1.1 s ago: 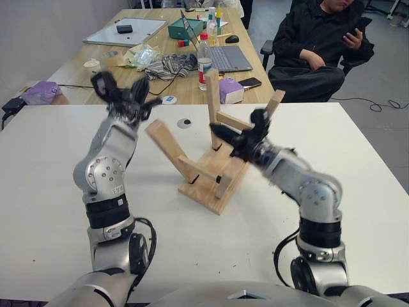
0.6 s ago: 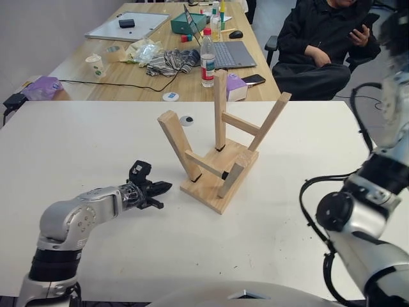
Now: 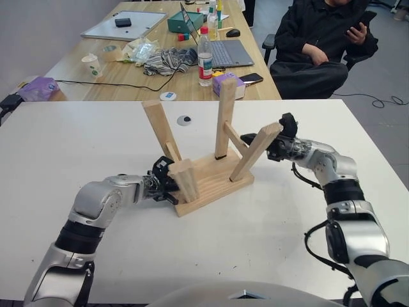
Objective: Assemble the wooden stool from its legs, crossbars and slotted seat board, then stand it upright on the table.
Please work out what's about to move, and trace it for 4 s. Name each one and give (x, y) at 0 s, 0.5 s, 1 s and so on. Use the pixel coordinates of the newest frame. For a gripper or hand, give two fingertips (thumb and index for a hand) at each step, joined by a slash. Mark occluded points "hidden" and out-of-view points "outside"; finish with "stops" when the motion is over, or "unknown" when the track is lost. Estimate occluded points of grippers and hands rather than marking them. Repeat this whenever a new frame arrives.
wooden stool: (211, 152) (210, 166) (229, 169) (228, 168) (226, 168) (226, 169) (225, 169) (219, 158) (212, 143)
black smartphone: (361, 23) (360, 24) (359, 26) (322, 47) (285, 68) (272, 72) stops
left gripper: (186, 183)/(185, 185) (178, 180)/(178, 183) (162, 205)/(155, 193) (181, 189)/(176, 183) (201, 173)/(197, 174) (178, 173)/(171, 165) (172, 196)/(163, 181) (169, 158)/(164, 154) (146, 99)/(142, 106)
right gripper: (240, 137)/(242, 139) (231, 159)/(233, 153) (302, 185)/(305, 173) (271, 180)/(275, 175) (241, 175)/(245, 176) (251, 188)/(252, 181) (260, 212)/(264, 196) (257, 182)/(261, 176) (263, 144)/(267, 149)
hand on the left: (327, 59)/(323, 65) (326, 59)/(322, 65) (326, 61)/(322, 67) (282, 46)/(274, 48) (238, 31)/(227, 29) (235, 36)/(225, 35) stops
hand on the right: (360, 23)/(351, 28) (359, 24)/(350, 28) (359, 26)/(349, 30) (325, 46)/(316, 51) (291, 67)/(284, 72) (276, 71)/(272, 78) stops

